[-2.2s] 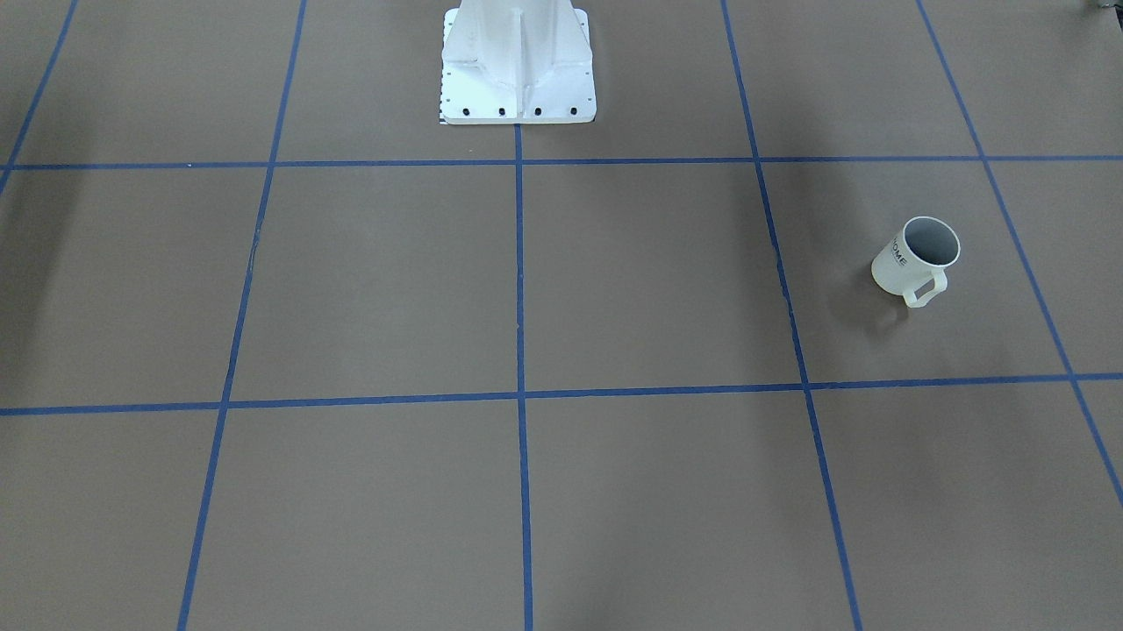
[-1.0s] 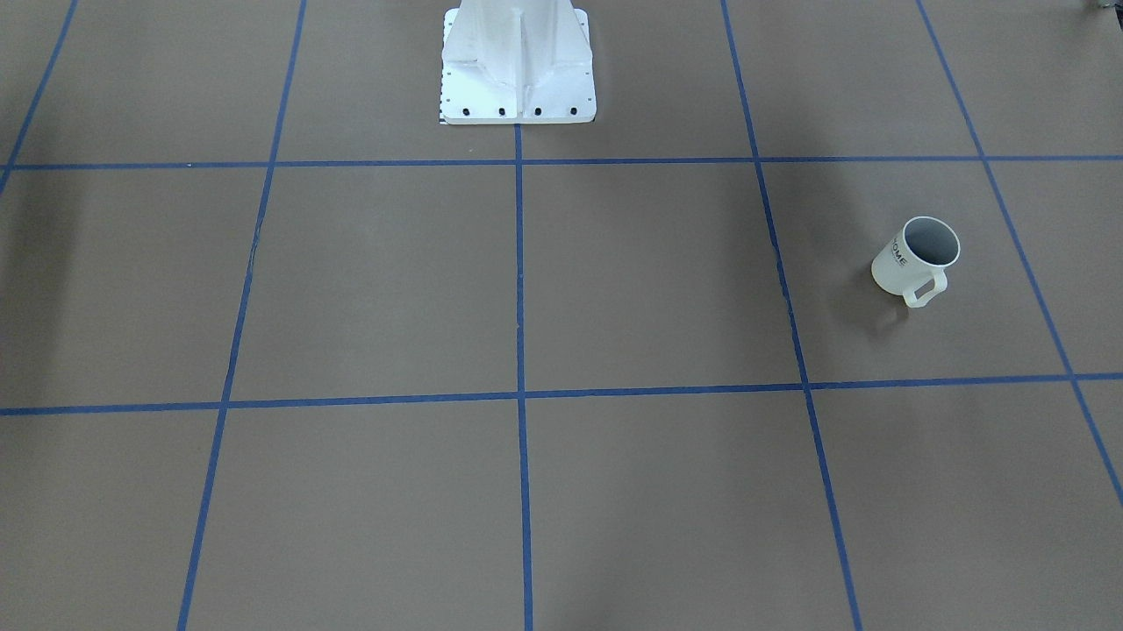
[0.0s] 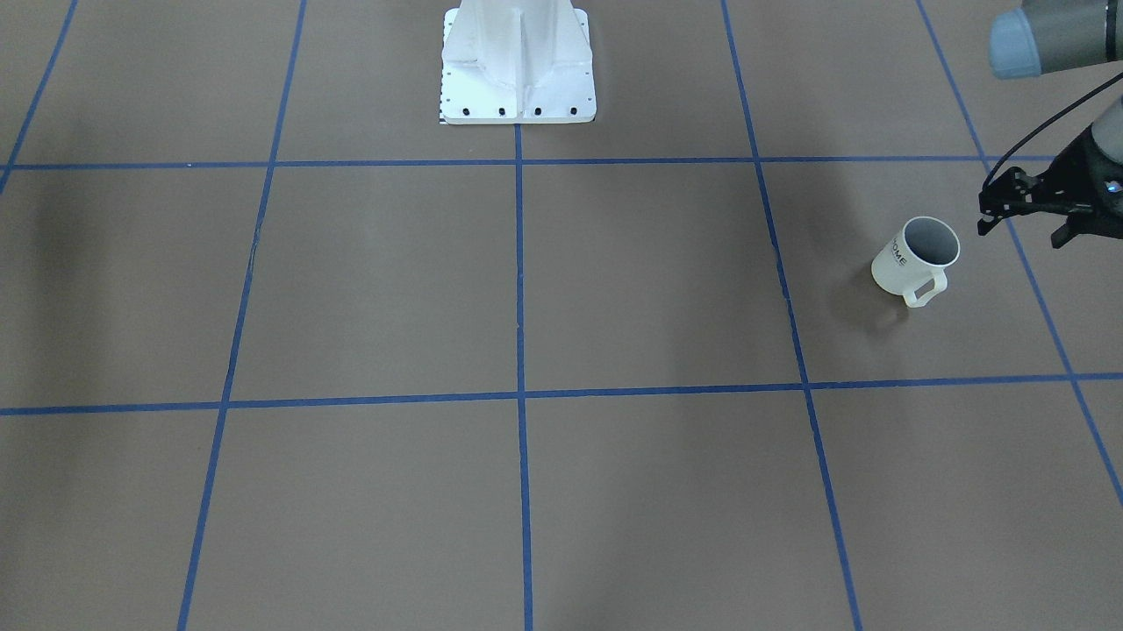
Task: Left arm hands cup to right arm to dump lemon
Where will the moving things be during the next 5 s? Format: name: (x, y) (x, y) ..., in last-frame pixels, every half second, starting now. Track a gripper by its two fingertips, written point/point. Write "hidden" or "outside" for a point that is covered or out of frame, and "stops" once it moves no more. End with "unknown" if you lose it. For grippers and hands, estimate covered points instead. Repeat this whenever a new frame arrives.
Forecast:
white HOME mug: (914, 259) (914, 259) (915, 261) (917, 266) (916, 266) (915, 271) (888, 297) (818, 316) (727, 333) (635, 349) (588, 347)
yellow-green lemon: hidden hidden hidden hidden hidden hidden (862, 315) (808, 324) (716, 337) (624, 351) (578, 349)
robot's left gripper: (1050, 244)/(982, 231) (1002, 250)/(938, 238) (994, 266)/(933, 253) (979, 271)/(935, 261) (951, 265)/(947, 264) (950, 265)/(947, 264) (935, 283)/(931, 284) (868, 324)/(864, 324) (770, 352)/(767, 353) (671, 343)/(668, 343) (632, 345)/(629, 345)
robot's right gripper: outside outside outside outside outside outside (9, 303)/outside (271, 327)/(187, 367) (424, 288)/(353, 332) (487, 266)/(422, 298) (506, 263)/(446, 287)

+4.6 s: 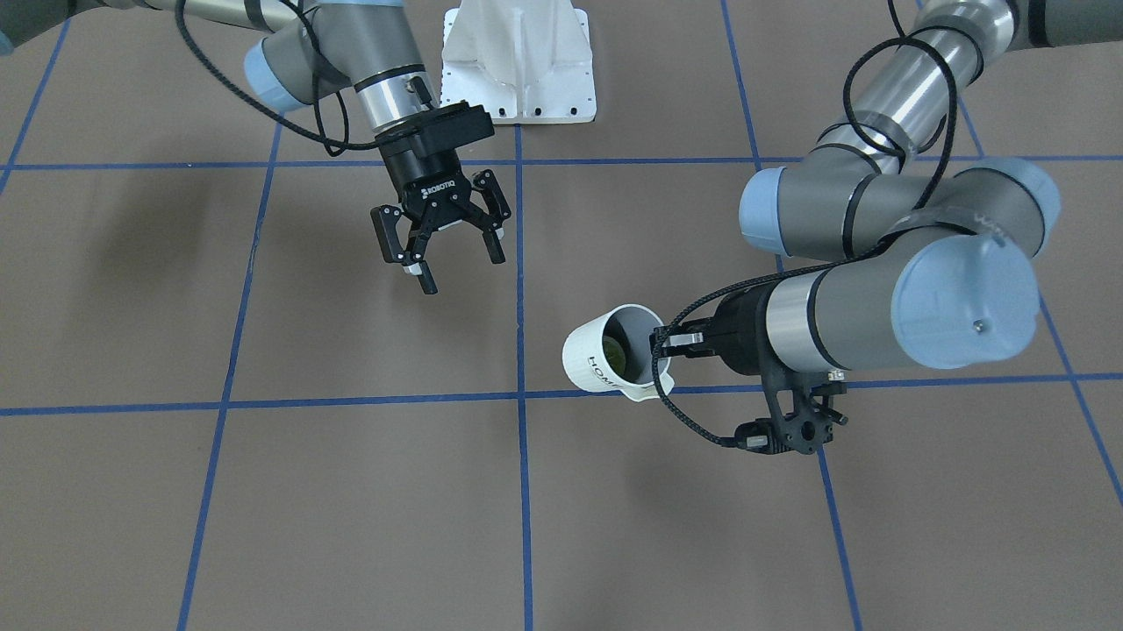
white HOME mug: (616, 352) (581, 346) (570, 336) (563, 337) (548, 333) (521, 314) (498, 298) (495, 295) stops
yellow-green lemon: (605, 354) (571, 348) hidden hidden hidden hidden hidden hidden (481, 300) stops
robot's left gripper: (657, 345)/(653, 345) (625, 342)/(621, 342) (601, 324)/(598, 324) (604, 336)/(601, 335) (587, 325)/(584, 325) (553, 299)/(550, 299) (539, 293)/(536, 292) (534, 290)/(531, 289) stops

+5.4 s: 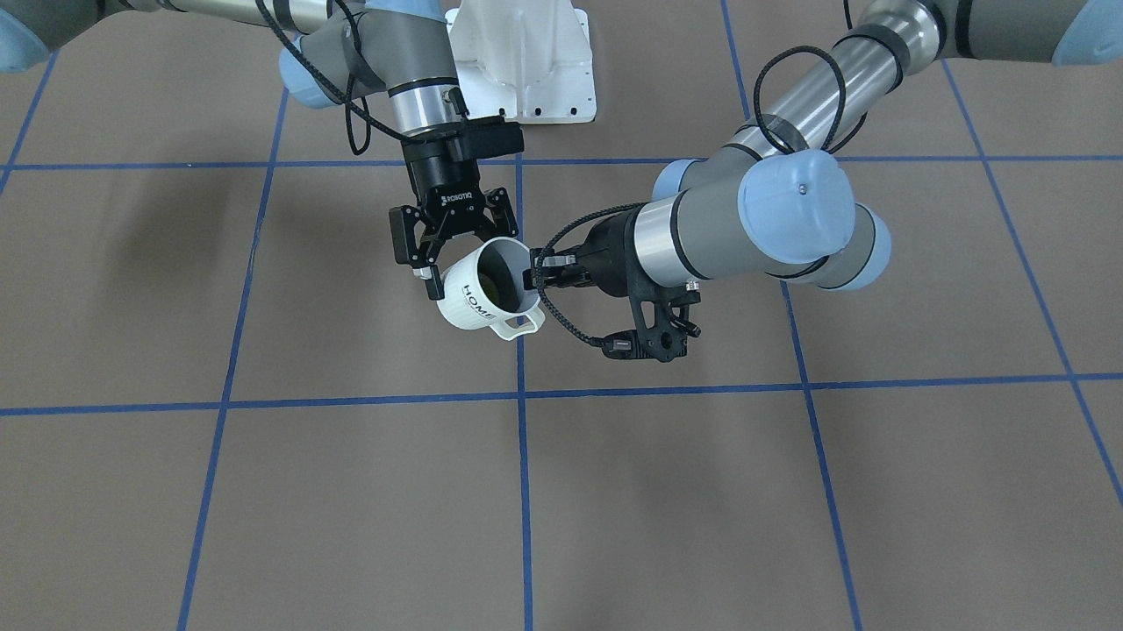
white HOME mug: (488, 287) (488, 286) (489, 285) (479, 288) (422, 307) (364, 326) (188, 287) (47, 267) (5, 286) hidden hidden
yellow-green lemon: (479, 293) (479, 292) (480, 290) (469, 293) (414, 312) (359, 331) (195, 295) (79, 270) hidden hidden hidden
robot's left gripper: (528, 282)/(525, 282) (528, 282)/(525, 282) (527, 280)/(524, 280) (536, 278)/(507, 275) (558, 277)/(496, 269) (568, 289)/(506, 283) (585, 314)/(524, 313) (639, 399)/(574, 400) (715, 442)/(642, 440) (730, 424)/(658, 419) (727, 421)/(656, 416)
robot's right gripper: (496, 280)/(437, 299) (496, 280)/(437, 299) (497, 281)/(440, 300) (496, 283)/(442, 301) (484, 290)/(428, 307) (384, 323)/(310, 338) (212, 297)/(119, 304) (95, 258)/(8, 270) outside outside outside

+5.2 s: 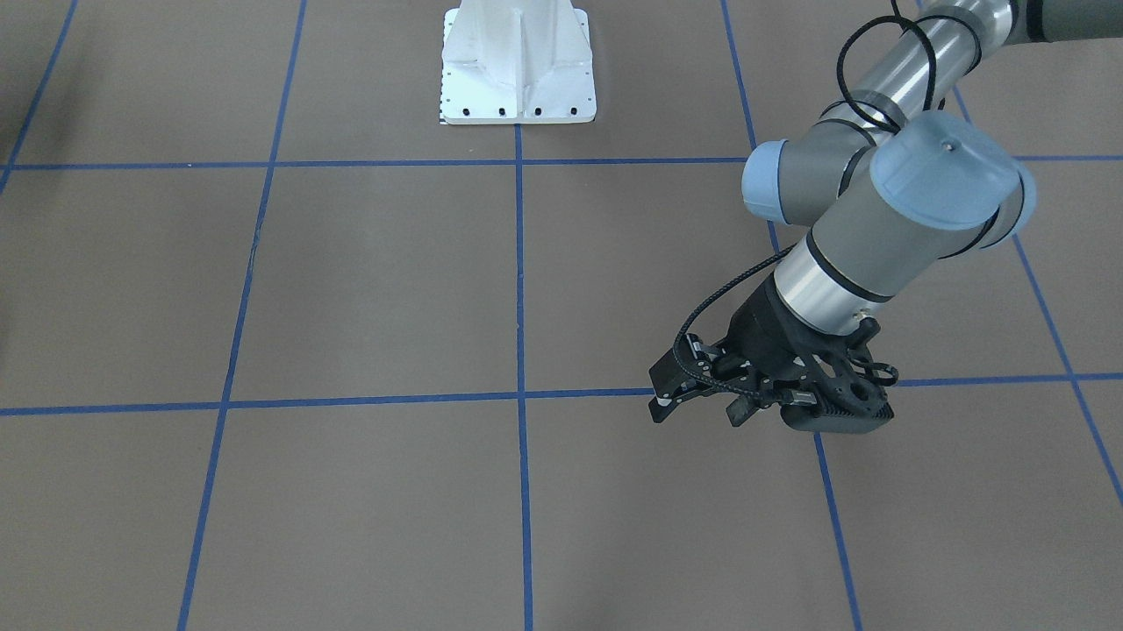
robot's left gripper: (726, 420)/(655, 415) (724, 416)/(652, 410) (723, 416)/(651, 409) (721, 415)/(649, 408) (724, 407)/(652, 404) (723, 404)/(650, 400) (723, 404)/(650, 400) (725, 404)/(651, 400) (719, 405)/(645, 402) (713, 401)/(638, 396) (709, 398)/(635, 392)

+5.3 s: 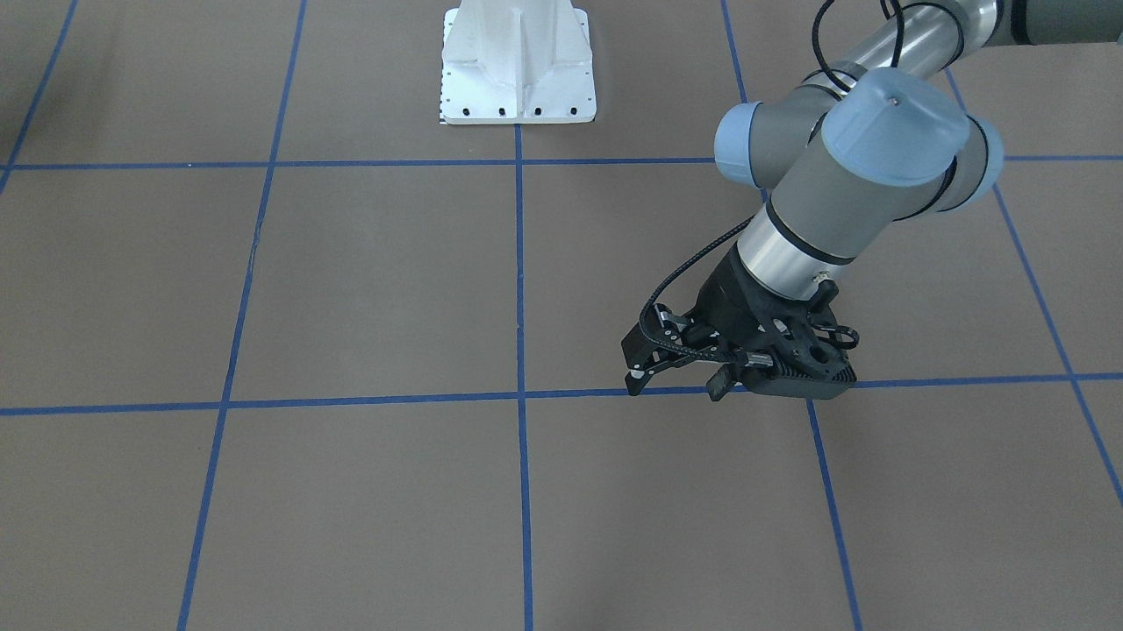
white HOME mug: hidden hidden hidden hidden hidden (42, 387) (127, 363) (248, 329) (370, 295) (423, 284) (431, 281)
robot's left gripper: (707, 396)/(632, 389) (696, 388)/(622, 380) (691, 382)/(617, 375) (679, 368)/(608, 365) (666, 356)/(596, 355) (635, 330)/(565, 332) (614, 309)/(543, 307) (573, 281)/(499, 282) (543, 262)/(470, 260) (532, 255)/(461, 253) (527, 256)/(460, 254)
robot's right gripper: outside outside outside outside outside (70, 388)/outside (288, 345)/(199, 351) (367, 312)/(289, 312) (412, 293)/(341, 287) (434, 298)/(367, 292) (440, 294)/(373, 289)

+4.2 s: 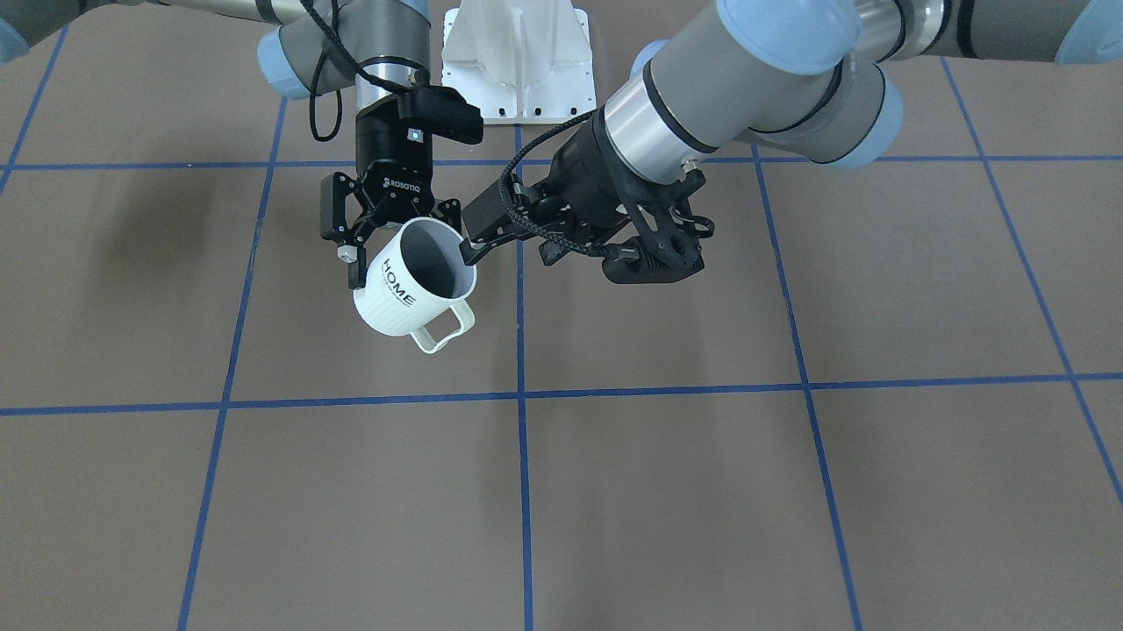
white HOME mug: (414, 282) (427, 283) (433, 279) (439, 275) (440, 272) (441, 271) (442, 268) (502, 303) (571, 344) (688, 363) (832, 369)
robot's left gripper: (539, 259)/(466, 257) (530, 255)/(460, 253) (526, 256)/(460, 254) (518, 253)/(456, 251) (502, 254)/(461, 253) (488, 254)/(470, 254) (482, 255)/(477, 255) (498, 269)/(494, 269) (593, 315)/(590, 316) (746, 392)/(744, 394) (906, 434)/(904, 436)
robot's right gripper: (424, 296)/(355, 290) (436, 297)/(369, 292) (442, 292)/(376, 287) (449, 287)/(382, 282) (449, 287)/(382, 281) (450, 286)/(384, 281) (453, 285)/(380, 278) (452, 283)/(378, 276) (451, 283)/(377, 277) (442, 298)/(360, 300) (330, 371)/(227, 396)

